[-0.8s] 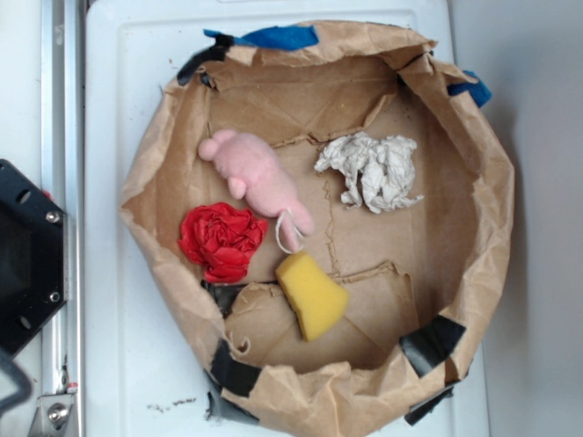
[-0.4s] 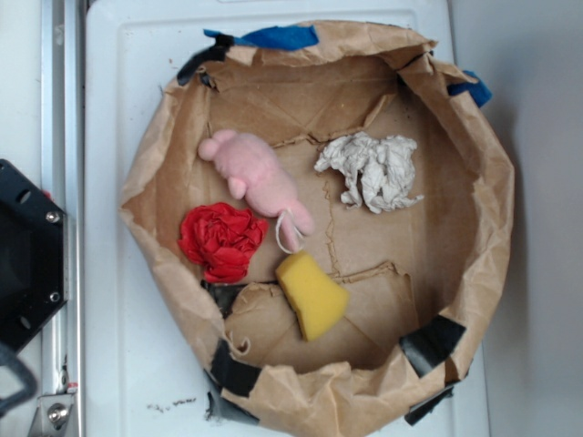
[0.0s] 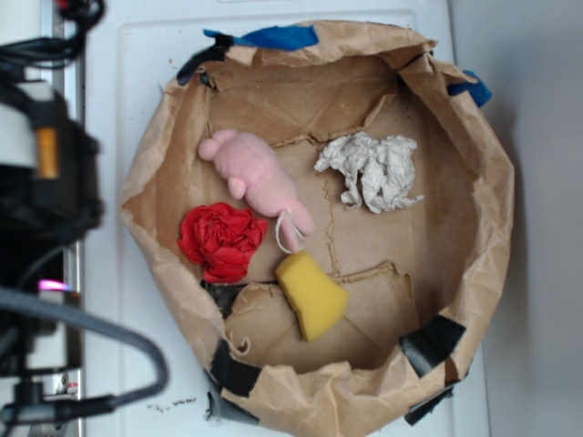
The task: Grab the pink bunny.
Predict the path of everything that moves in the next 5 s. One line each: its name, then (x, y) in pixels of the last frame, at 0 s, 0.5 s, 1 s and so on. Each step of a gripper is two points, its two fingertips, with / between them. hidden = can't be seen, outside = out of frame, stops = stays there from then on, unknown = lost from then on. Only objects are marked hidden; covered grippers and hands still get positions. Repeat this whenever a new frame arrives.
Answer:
pink plush bunny: (259, 181) hidden (259, 181) (259, 181) (259, 181) (256, 181) (245, 179) (234, 178) (230, 175) stops
red crumpled paper: (221, 240) (221, 240) hidden (221, 240) (221, 240) (220, 241) (215, 243) (210, 245) (210, 245) (215, 249) (218, 254)
robot's right gripper: (80, 196)/(69, 346) (251, 203)/(192, 320) (324, 200)/(249, 308) (357, 190)/(291, 284) (356, 169)/(295, 241) (352, 163)/(296, 225) (310, 171)/(249, 227) (301, 165)/(240, 221) (288, 153)/(227, 208) (279, 160)/(220, 210) (277, 168)/(225, 212)

